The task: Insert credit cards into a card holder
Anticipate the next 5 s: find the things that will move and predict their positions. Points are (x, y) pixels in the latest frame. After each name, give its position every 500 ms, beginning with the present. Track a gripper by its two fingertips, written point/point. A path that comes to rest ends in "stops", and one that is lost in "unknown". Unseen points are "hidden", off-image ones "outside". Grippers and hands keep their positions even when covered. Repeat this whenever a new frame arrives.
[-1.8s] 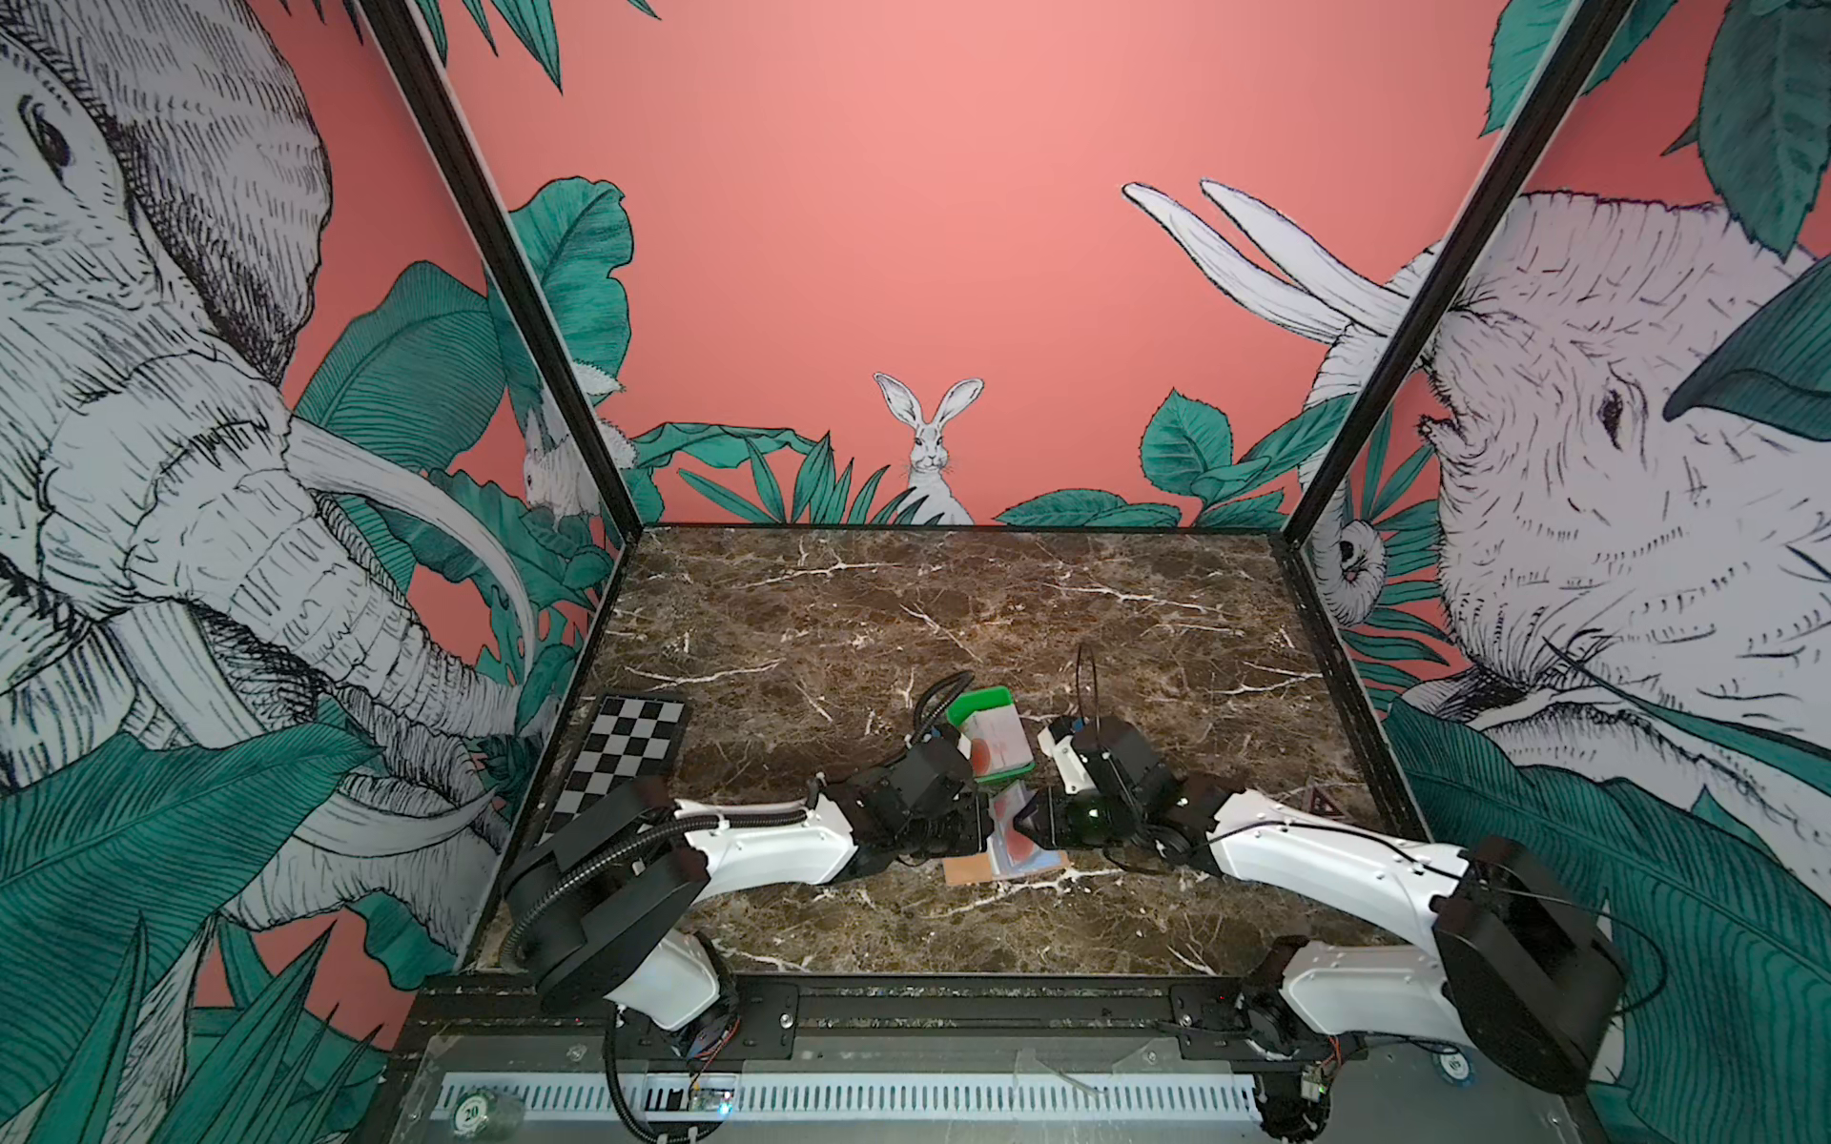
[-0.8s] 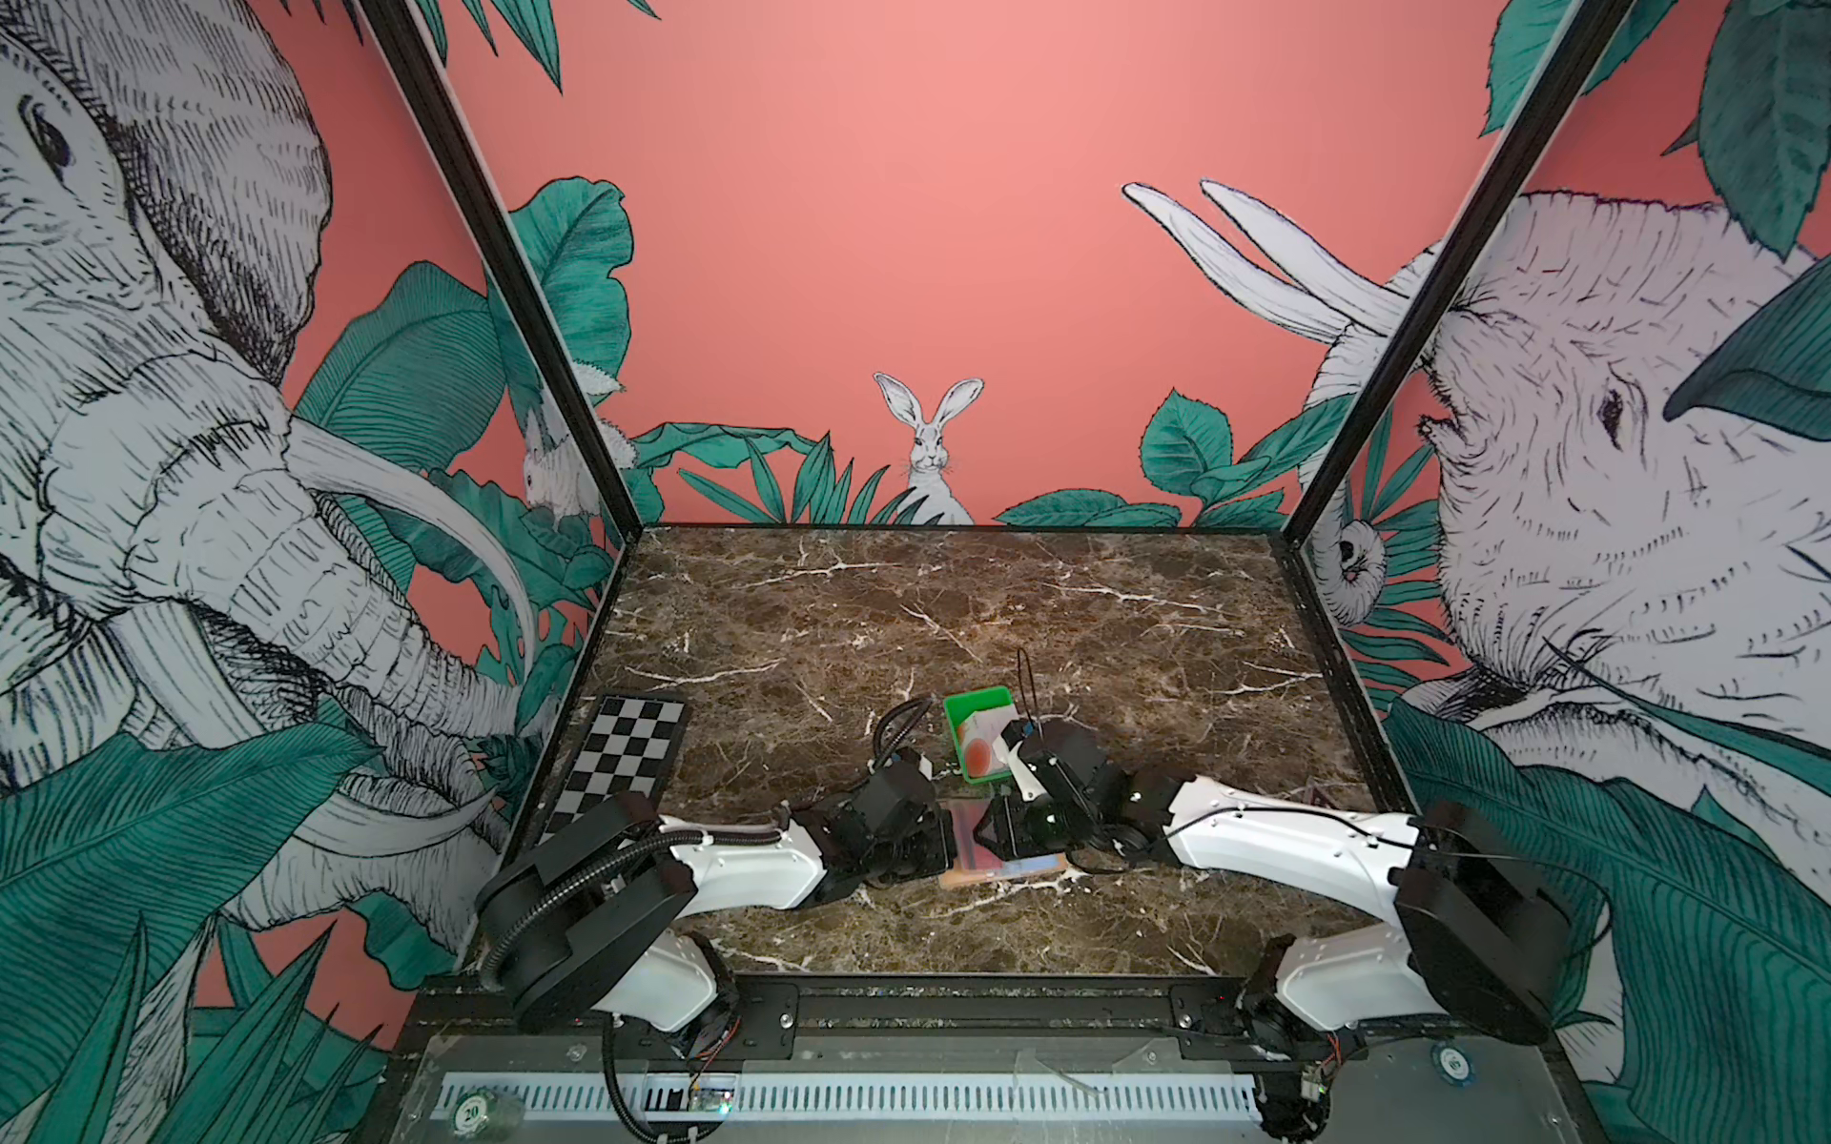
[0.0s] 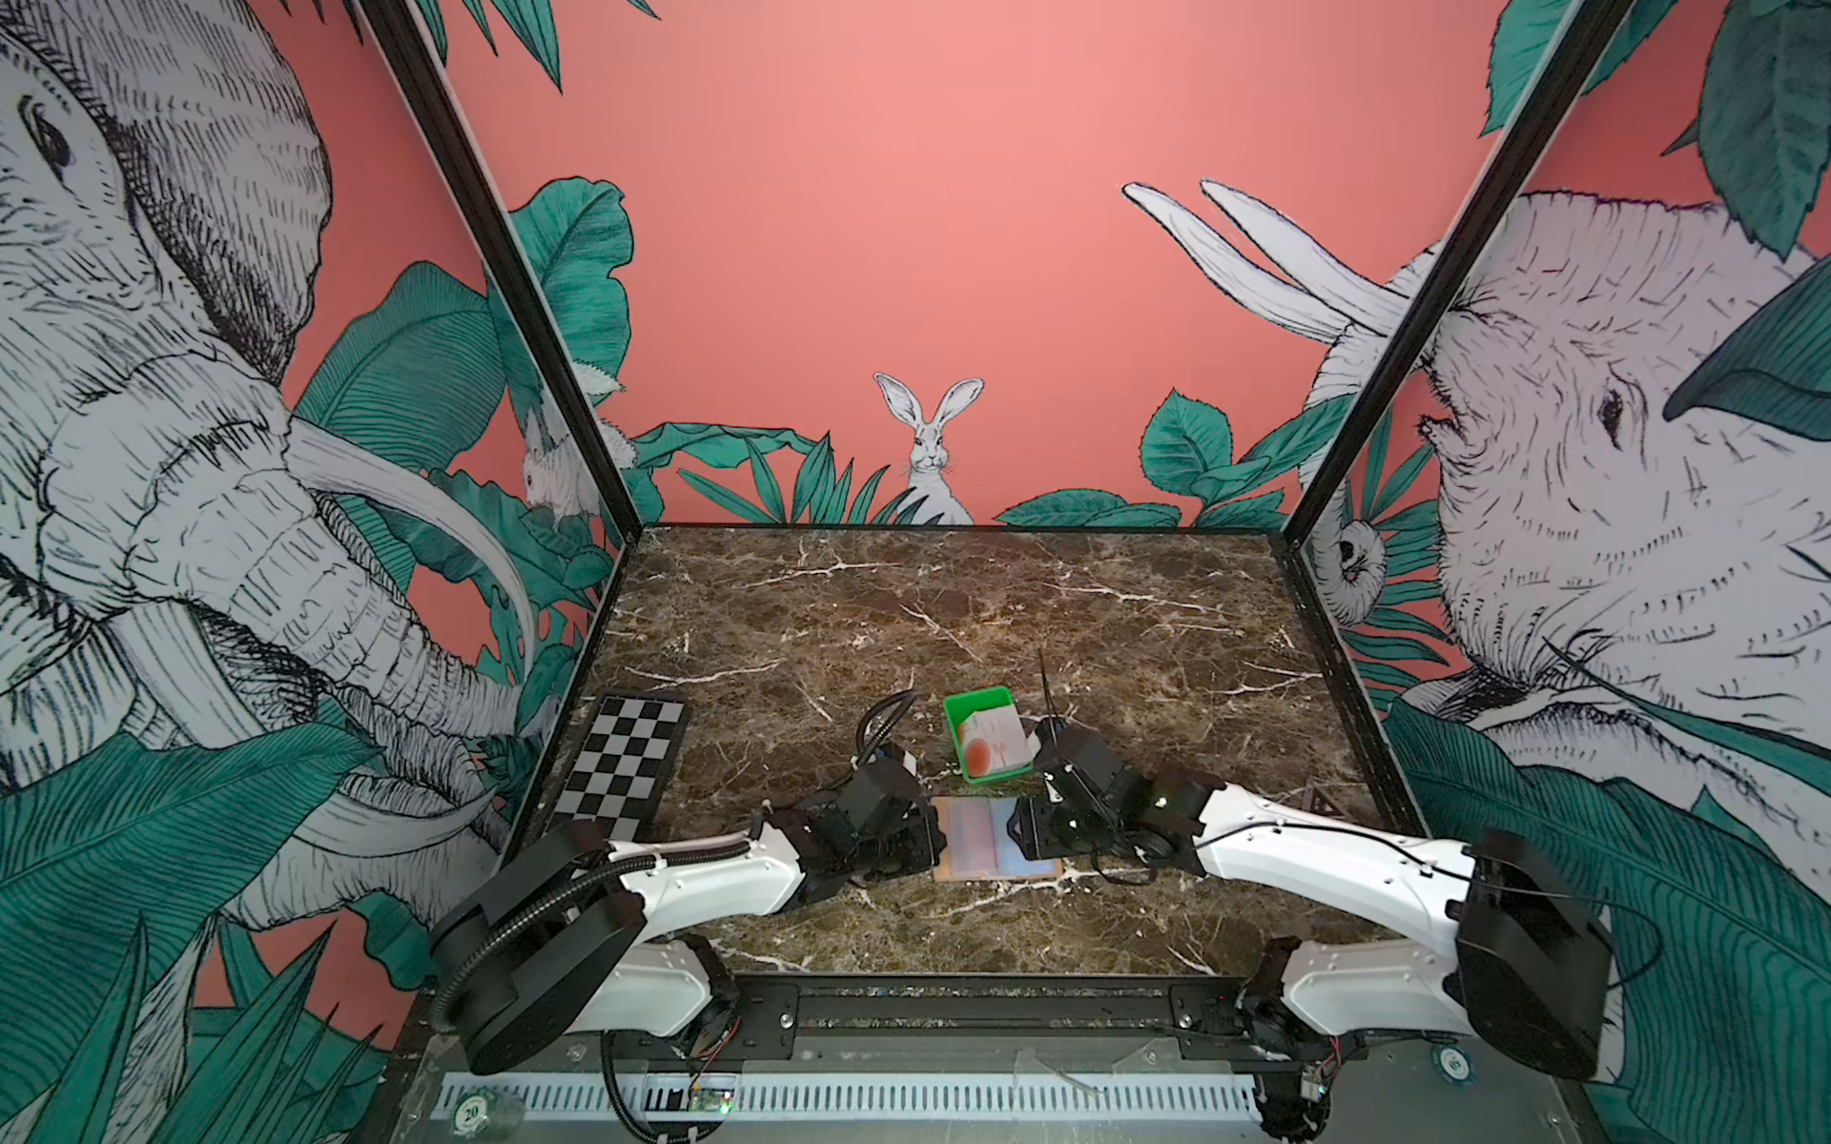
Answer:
right gripper: (1007, 824)/(1013, 838) (992, 822)/(998, 837) (976, 821)/(984, 836) (974, 827)/(983, 845) (955, 839)/(967, 865) (955, 844)/(970, 872) (969, 844)/(983, 870) (956, 844)/(970, 872) (967, 844)/(980, 871) (983, 844)/(995, 870) (1031, 832)/(1042, 858)

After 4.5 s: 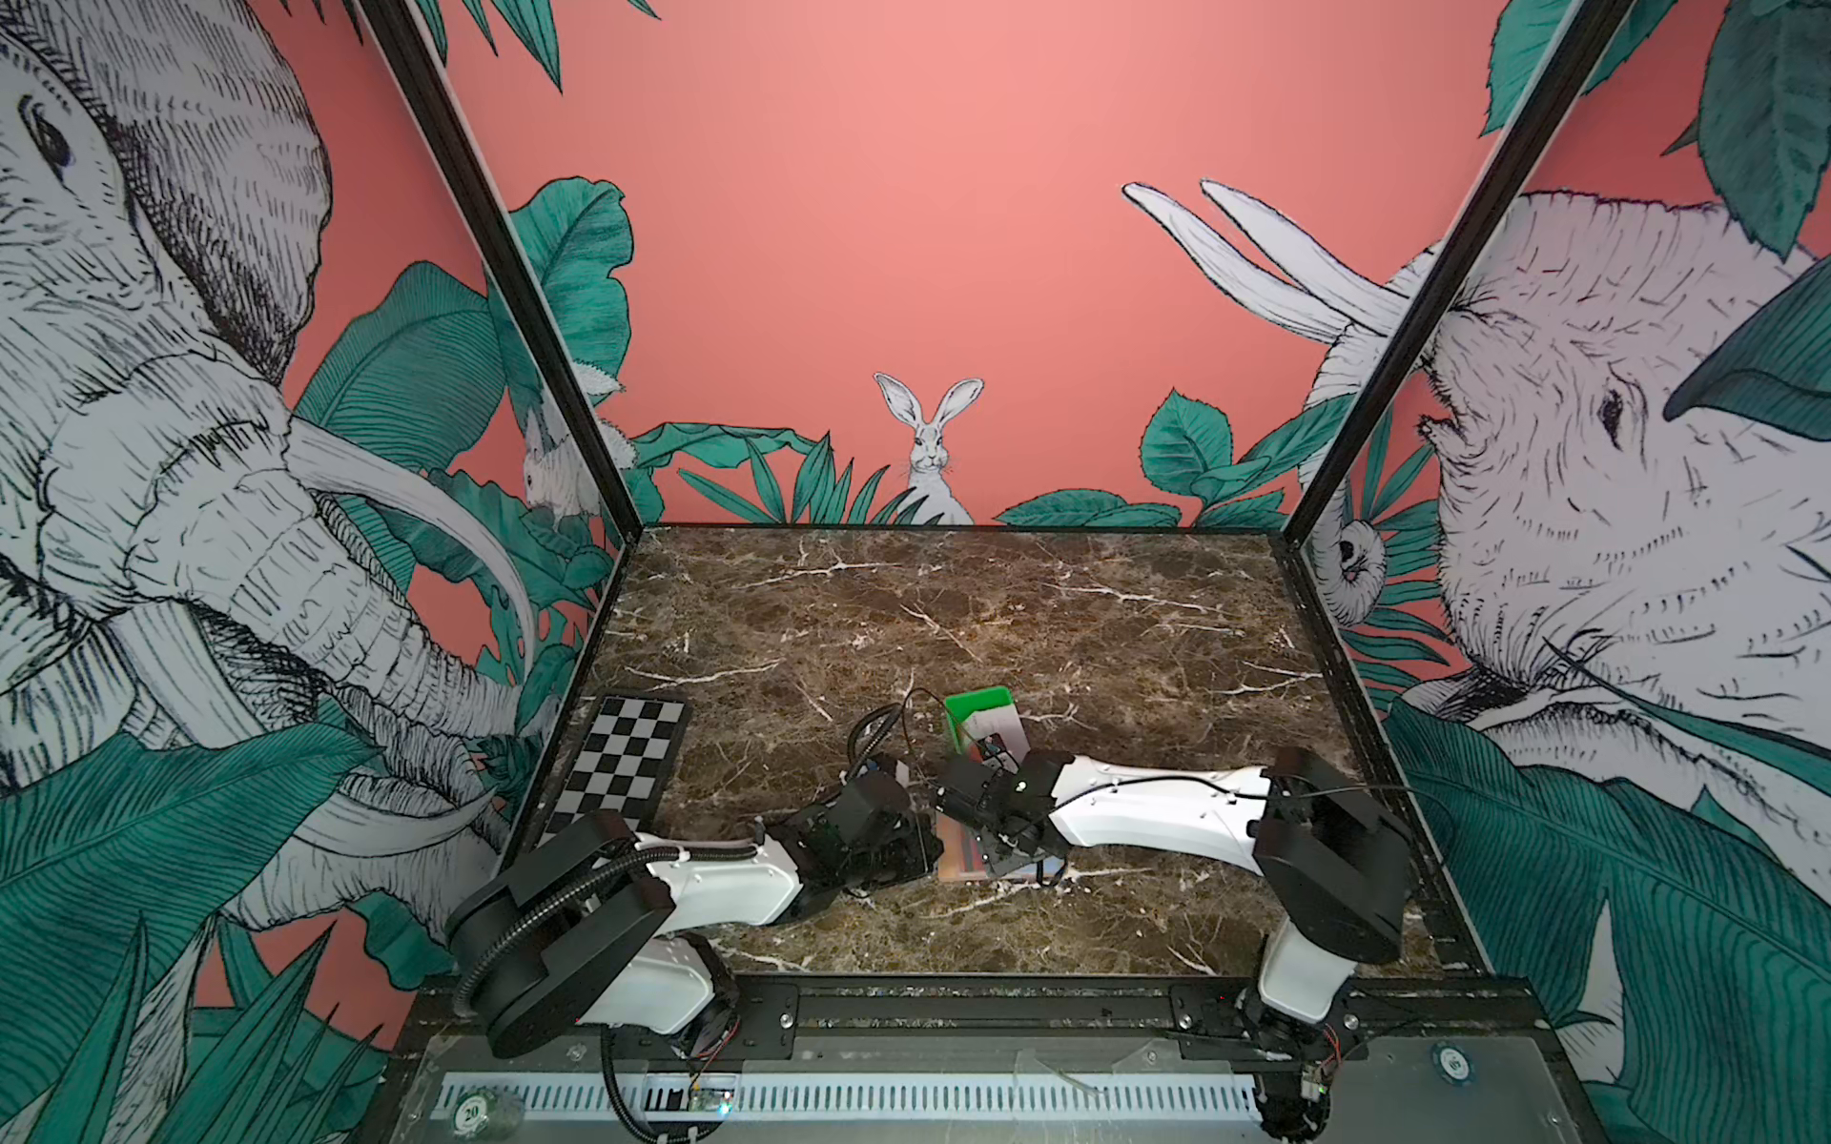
left gripper: (941, 841)/(941, 852) (943, 837)/(943, 848) (948, 820)/(948, 834) (956, 782)/(956, 799) (965, 746)/(965, 766) (971, 728)/(971, 748) (969, 715)/(969, 735) (965, 711)/(965, 731) (967, 714)/(967, 732) stops
right gripper: (984, 844)/(996, 869) (1033, 831)/(1044, 858) (1054, 817)/(1063, 845) (1054, 784)/(1060, 812) (1032, 748)/(1038, 776) (1004, 728)/(1010, 756) (993, 726)/(999, 752) (987, 729)/(993, 755) stops

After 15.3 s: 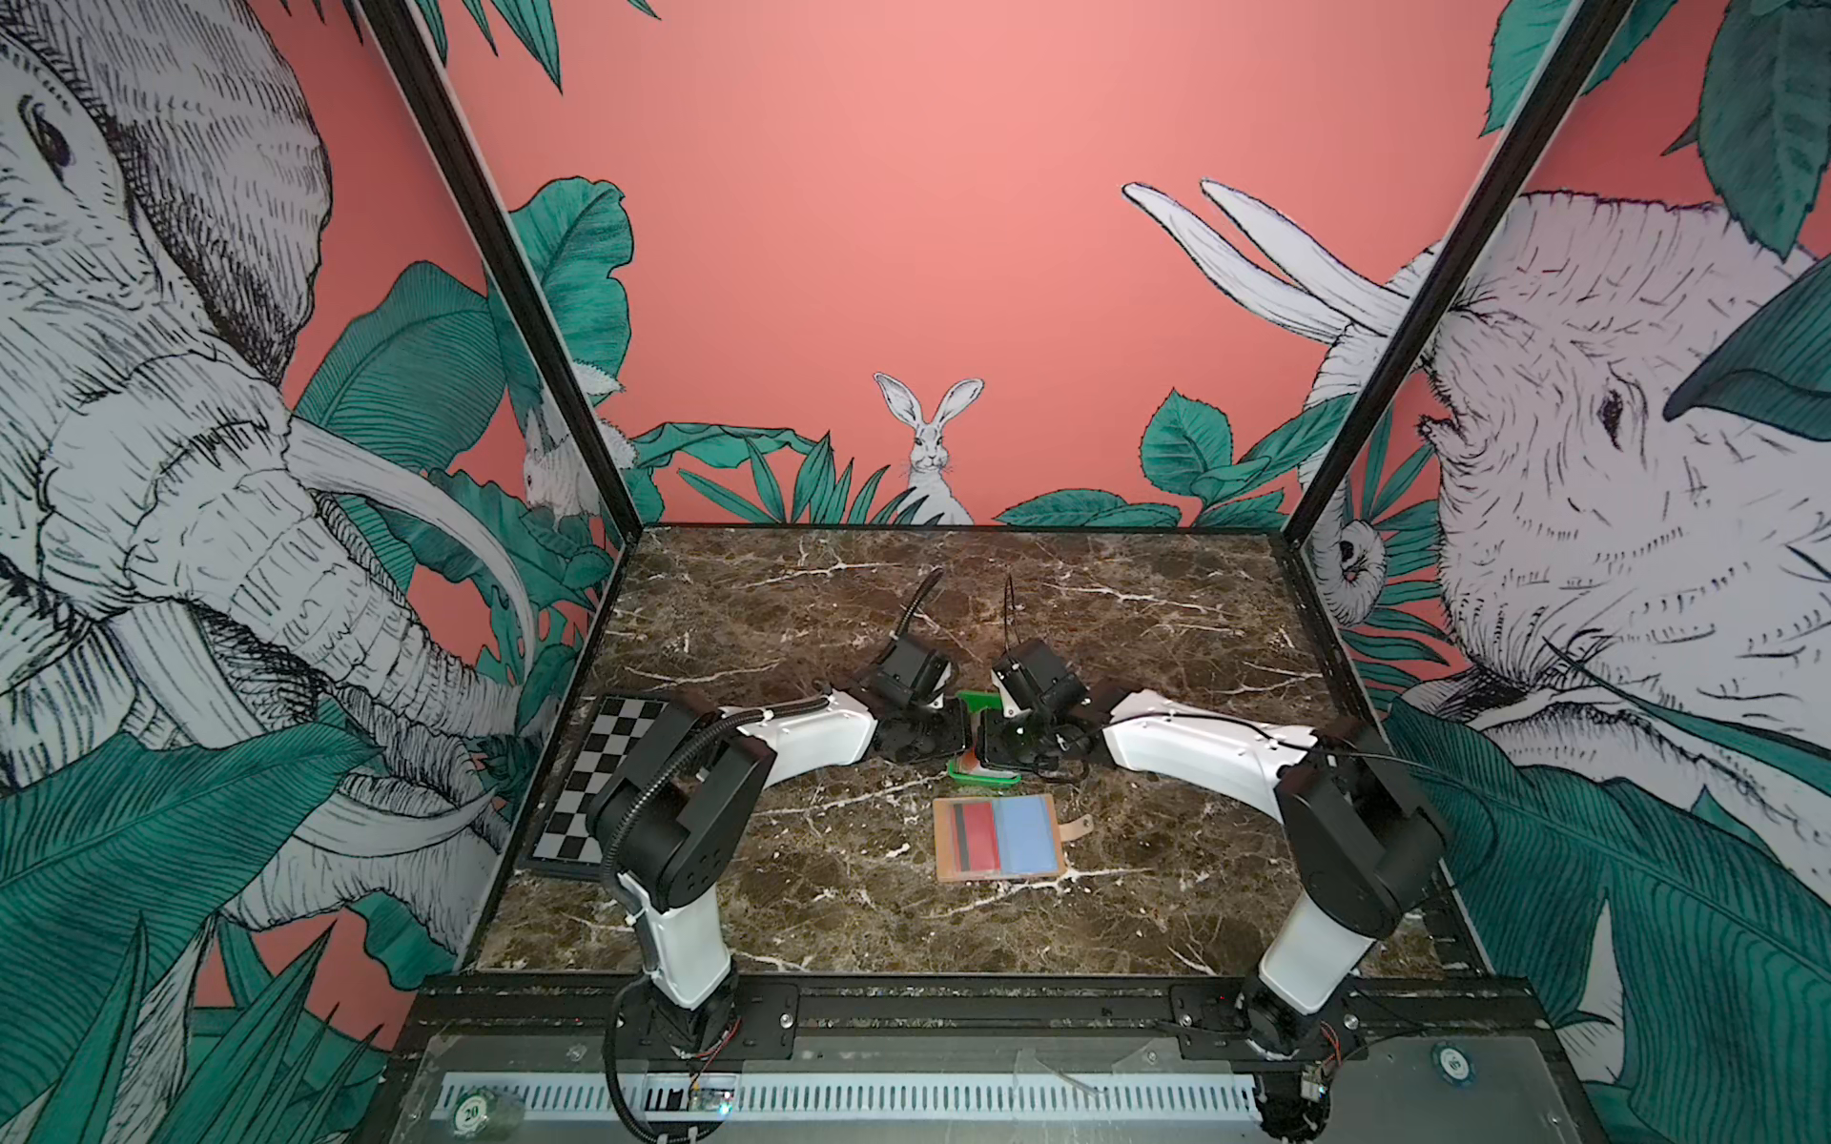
red and white credit card: (984, 744) (984, 744) (990, 732) (1025, 756) (1035, 774) (1028, 771) (1033, 769) (1051, 768) (1038, 761) stops
left gripper: (967, 732)/(967, 746) (967, 732)/(967, 746) (958, 721)/(958, 741) (958, 764)/(956, 781) (993, 791)/(982, 805) (1009, 785)/(999, 801) (1015, 782)/(1006, 799) (1018, 778)/(1010, 794) (1016, 774)/(1008, 788) (1021, 768)/(1014, 780) (1019, 764)/(1016, 773)
right gripper: (978, 746)/(984, 761) (976, 746)/(981, 758) (996, 735)/(998, 744) (1033, 770)/(1036, 778) (1046, 791)/(1049, 799) (1042, 786)/(1045, 795) (1048, 787)/(1050, 796) (1065, 788)/(1068, 797) (1052, 781)/(1055, 789) stops

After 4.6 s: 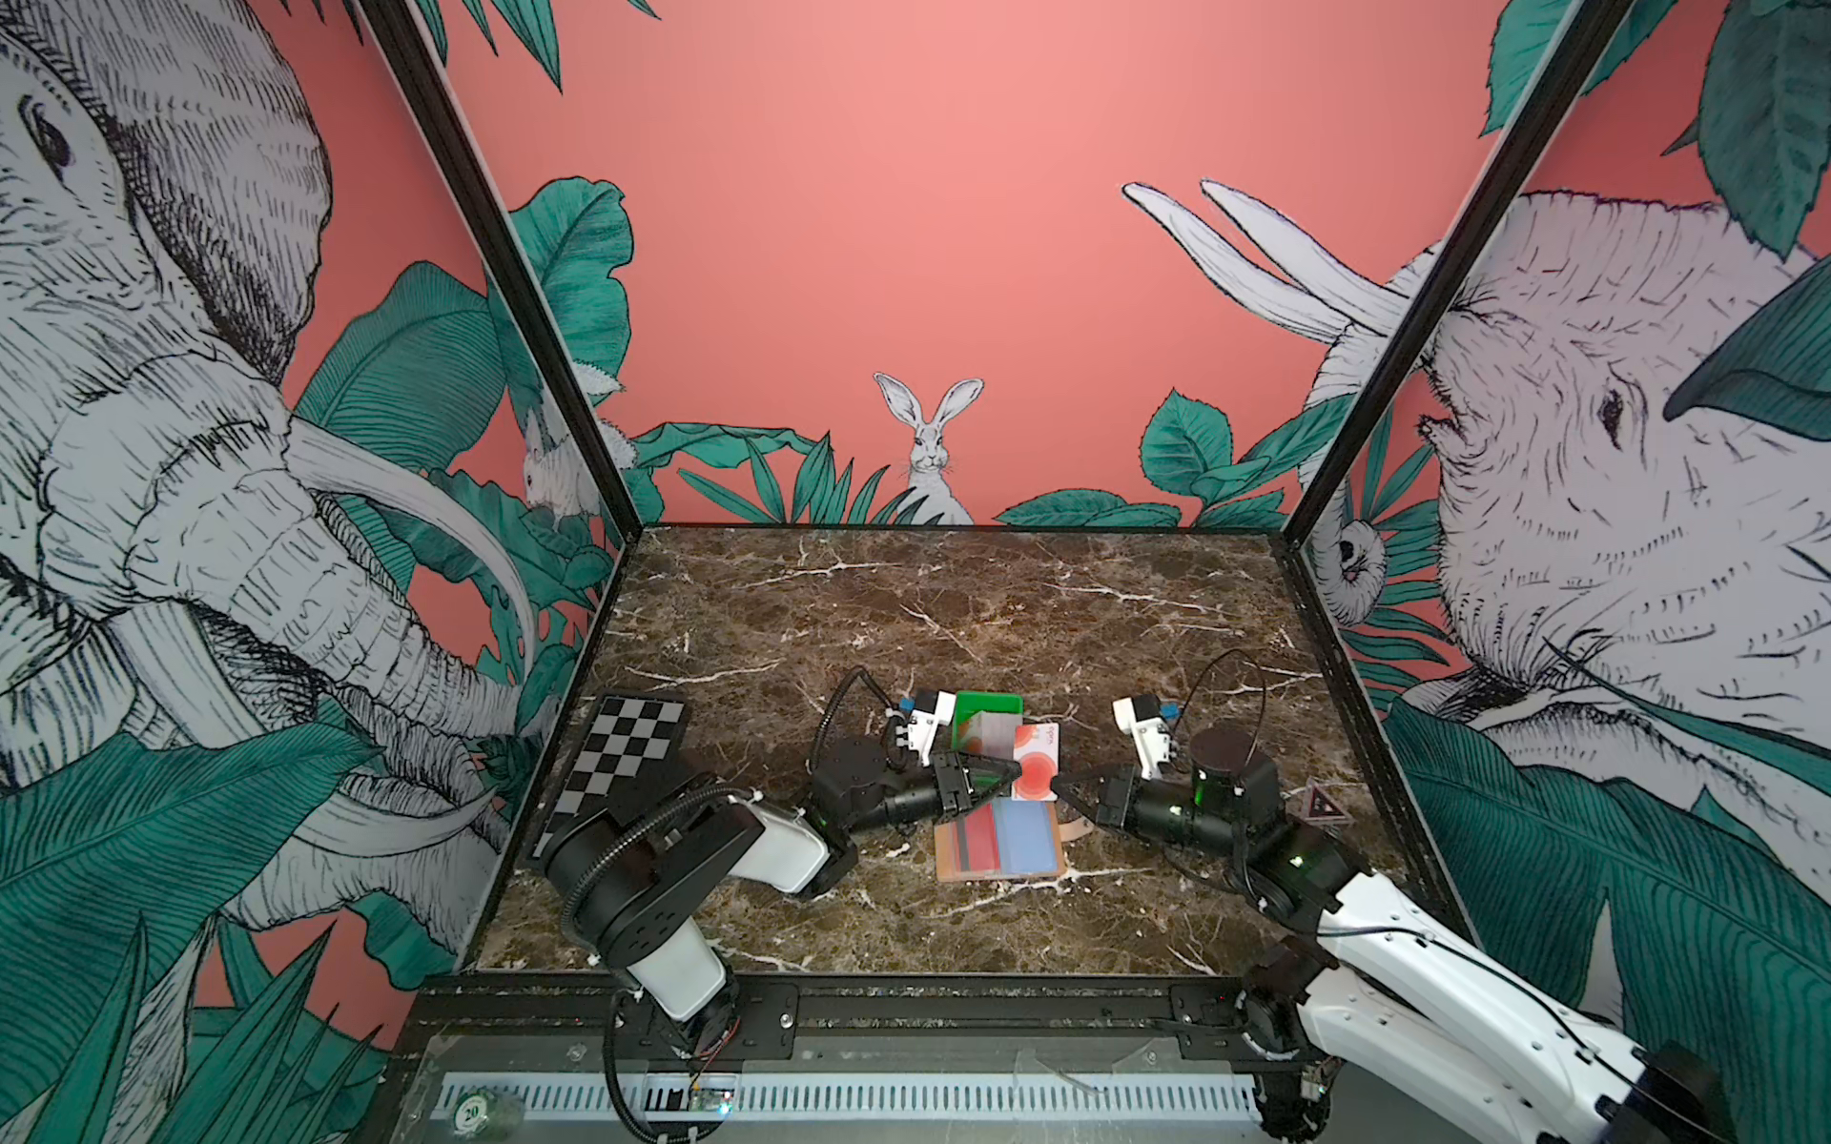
red and white credit card: (1036, 761) (1030, 764) (1019, 764) (1016, 760) (1019, 755) (1019, 752) (1017, 754) (1004, 774) (984, 805) (974, 820) (970, 824)
left gripper: (1021, 766)/(1016, 778) (1019, 764)/(1016, 772) (1007, 764)/(1004, 772) (1004, 763)/(1002, 769) (1005, 757)/(1005, 763) (1007, 753)/(1007, 759) (1007, 751)/(1007, 757) (995, 771)/(995, 777) (975, 802)/(975, 808) (968, 815)/(968, 821) (964, 821)/(964, 827)
right gripper: (1050, 781)/(1053, 789) (1044, 784)/(1047, 798) (1047, 789)/(1056, 809) (1035, 770)/(1043, 790) (1030, 754)/(1038, 771) (1030, 749)/(1035, 763) (1028, 753)/(1033, 764) (1041, 782)/(1047, 795) (1064, 826)/(1070, 843) (1062, 838)/(1067, 859) (1058, 839)/(1061, 861)

